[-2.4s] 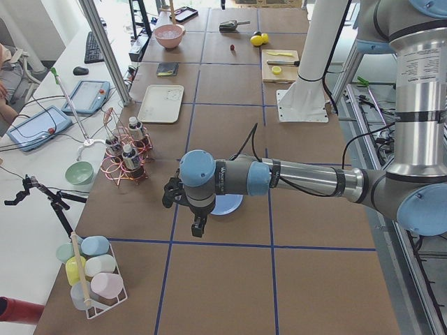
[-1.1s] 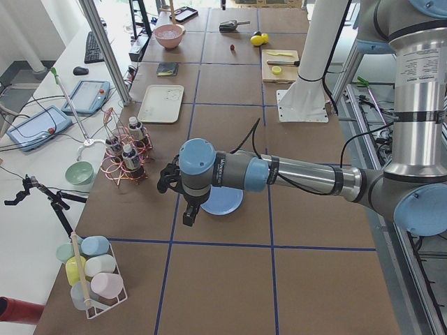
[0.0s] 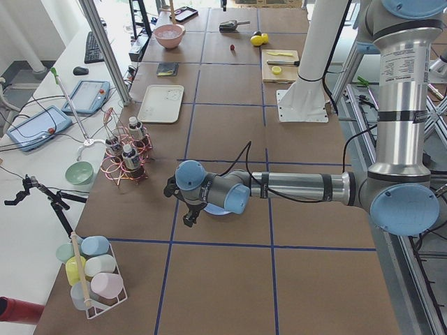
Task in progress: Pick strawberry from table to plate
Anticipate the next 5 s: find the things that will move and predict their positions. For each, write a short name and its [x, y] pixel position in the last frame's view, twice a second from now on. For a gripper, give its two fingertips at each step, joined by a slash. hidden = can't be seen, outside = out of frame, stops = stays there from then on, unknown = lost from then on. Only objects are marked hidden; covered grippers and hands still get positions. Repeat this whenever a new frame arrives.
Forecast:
blue plate: [221, 199] [221, 199] [221, 199] [221, 199] [221, 199] [221, 199] [222, 183] [225, 141] [228, 100] stops
robot's left gripper: [196, 221]/[208, 202] [202, 215]/[210, 196] [201, 220]/[209, 202] [203, 221]/[210, 204] [204, 220]/[211, 205] [208, 215]/[211, 209] [210, 193]/[211, 192] [212, 153]/[212, 152] [223, 116]/[224, 115] [228, 108]/[228, 107] [228, 111]/[228, 110]

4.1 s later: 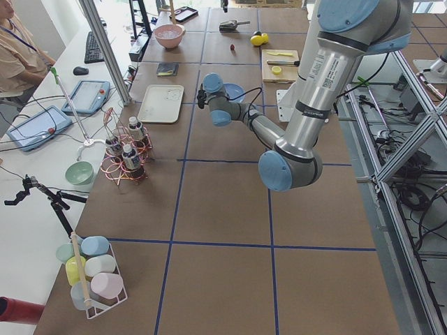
robot's left gripper: [225, 113]/[225, 112] [228, 108]/[227, 107] [228, 112]/[228, 111] [228, 113]/[228, 112] [228, 114]/[228, 112] [227, 113]/[227, 104] [225, 108]/[225, 97] stops
robot's right gripper: [226, 15]/[224, 13] [226, 16]/[225, 14] [226, 16]/[225, 15] [226, 18]/[225, 16] [226, 19]/[224, 18] [225, 21]/[223, 19] [227, 35]/[225, 31] [231, 44]/[230, 39] [233, 50]/[232, 45] [233, 52]/[232, 47] [232, 53]/[232, 49]

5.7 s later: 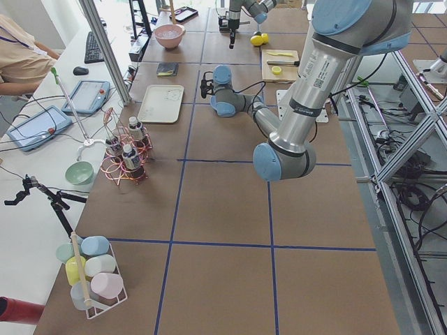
red strawberry: [231, 46] [229, 61] hidden hidden hidden hidden hidden hidden hidden hidden hidden
robot's left gripper: [222, 107]/[222, 96] [219, 114]/[220, 102] [216, 122]/[218, 111] [217, 129]/[219, 117] [217, 128]/[219, 116] [217, 128]/[219, 116] [217, 128]/[219, 117] [217, 128]/[219, 117] [217, 128]/[219, 117] [217, 128]/[220, 117] [215, 132]/[218, 120]
robot's right gripper: [230, 51]/[230, 50] [227, 65]/[228, 64] [233, 88]/[235, 86] [230, 103]/[232, 100] [228, 105]/[230, 102] [227, 106]/[229, 103] [227, 106]/[229, 104] [227, 107]/[229, 104] [225, 106]/[230, 99] [223, 85]/[230, 80] [224, 60]/[227, 55]

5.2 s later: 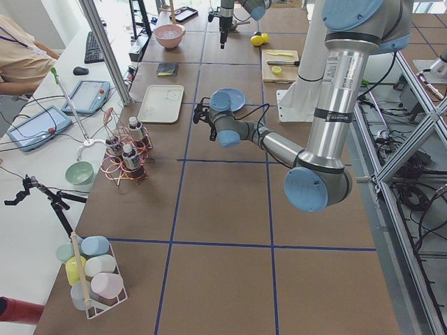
robot's left gripper: [214, 137]/[217, 125] [203, 167]/[210, 156] [194, 204]/[205, 190] [186, 233]/[201, 212] [196, 233]/[206, 210] [201, 235]/[206, 210] [206, 235]/[210, 210] [210, 234]/[214, 209] [211, 233]/[215, 208] [204, 230]/[208, 205] [203, 233]/[207, 208]
robot's right gripper: [223, 53]/[225, 47] [222, 30]/[223, 24] [223, 11]/[222, 6] [226, 4]/outside stops

